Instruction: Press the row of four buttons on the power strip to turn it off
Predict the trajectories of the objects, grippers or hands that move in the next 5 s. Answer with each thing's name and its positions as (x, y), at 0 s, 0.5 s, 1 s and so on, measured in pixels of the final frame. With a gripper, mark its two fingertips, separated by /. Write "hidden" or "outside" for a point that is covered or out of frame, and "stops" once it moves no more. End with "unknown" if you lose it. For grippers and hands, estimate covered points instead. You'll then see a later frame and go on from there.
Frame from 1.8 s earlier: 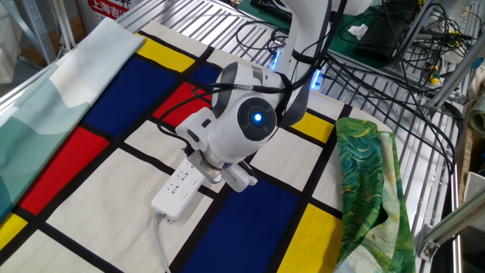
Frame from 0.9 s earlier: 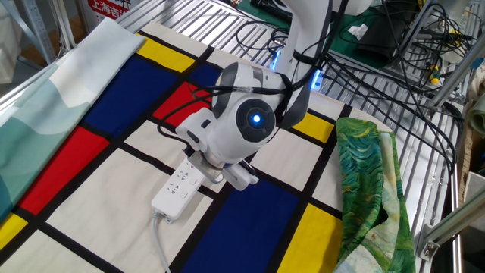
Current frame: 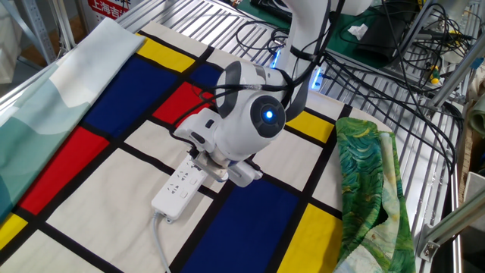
gripper: (198, 166)/(198, 166) (197, 166)/(197, 166) (199, 166)/(199, 166) (199, 166)/(199, 166) (200, 165)/(200, 165) (201, 165)/(201, 165) (201, 166)/(201, 166) (200, 167)/(200, 167) (201, 166)/(201, 166) (200, 158)/(200, 158) (204, 155)/(204, 155)

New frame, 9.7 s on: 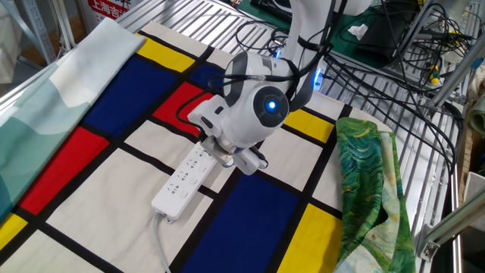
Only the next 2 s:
gripper: (209, 151)/(209, 151) (209, 150)/(209, 150) (211, 149)/(211, 149) (216, 146)/(216, 146) (216, 143)/(216, 143)

